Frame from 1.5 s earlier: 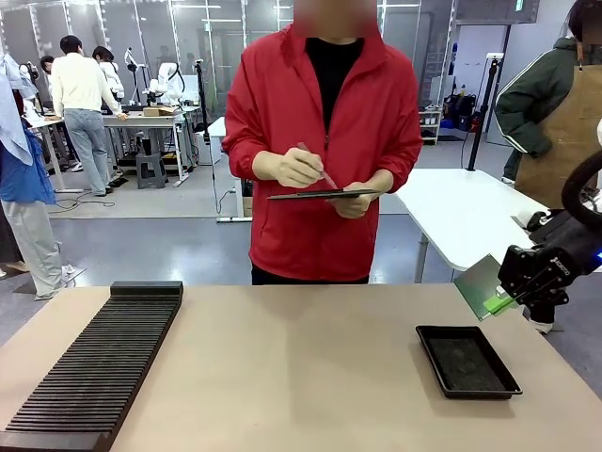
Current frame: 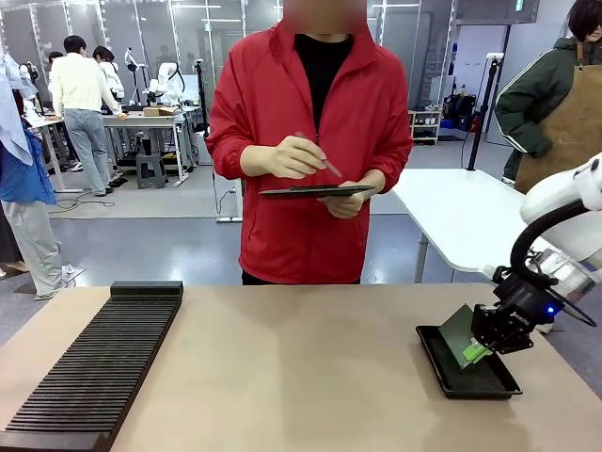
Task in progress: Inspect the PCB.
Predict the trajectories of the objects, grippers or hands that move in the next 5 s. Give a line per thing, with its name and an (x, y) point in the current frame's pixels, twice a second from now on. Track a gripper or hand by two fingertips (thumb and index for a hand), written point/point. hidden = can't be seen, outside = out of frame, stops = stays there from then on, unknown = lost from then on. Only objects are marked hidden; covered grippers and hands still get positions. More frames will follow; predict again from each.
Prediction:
green circuit board: (465, 336) (456, 342) (456, 350) (457, 354) (458, 358) stops
hand on the left: (320, 153)/(326, 160) (291, 148)/(297, 157) (282, 148)/(290, 154) (282, 158)/(288, 166) (283, 170)/(288, 181) (275, 178)/(279, 190) (255, 179)/(258, 191) (266, 177)/(272, 192) (274, 175)/(282, 193) (267, 174)/(275, 193) (259, 174)/(268, 193)
hand on the right: (340, 186)/(319, 199) (350, 185)/(327, 200) (353, 184)/(329, 200) (343, 185)/(320, 201) (331, 186)/(309, 202) (326, 186)/(305, 201) (333, 186)/(313, 199) (340, 182)/(321, 196) (345, 180)/(326, 193) (340, 179)/(320, 193) (335, 178)/(313, 193)
robot's right gripper: (469, 360)/(468, 359) (461, 365)/(460, 365) (468, 369)/(447, 356) (478, 364)/(445, 345) (490, 355)/(451, 335) (492, 355)/(452, 335) (492, 355)/(452, 335) (492, 355)/(452, 335) (492, 353)/(452, 334) (516, 321)/(484, 283) outside

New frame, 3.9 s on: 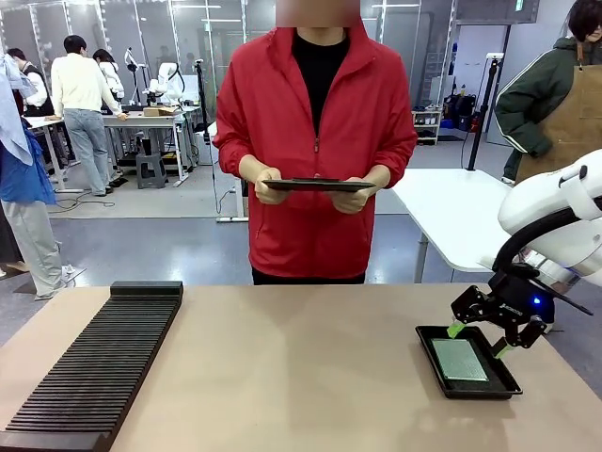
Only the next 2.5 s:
hand on the left: (276, 175)/(283, 193) (268, 174)/(276, 193) (261, 174)/(270, 193) (255, 173)/(265, 193) stops
hand on the right: (346, 180)/(327, 193) (341, 179)/(321, 193) (336, 178)/(315, 193) (332, 178)/(309, 193) stops
robot's right gripper: (492, 355)/(452, 335) (505, 326)/(469, 294) (585, 317)/(577, 260) outside stops

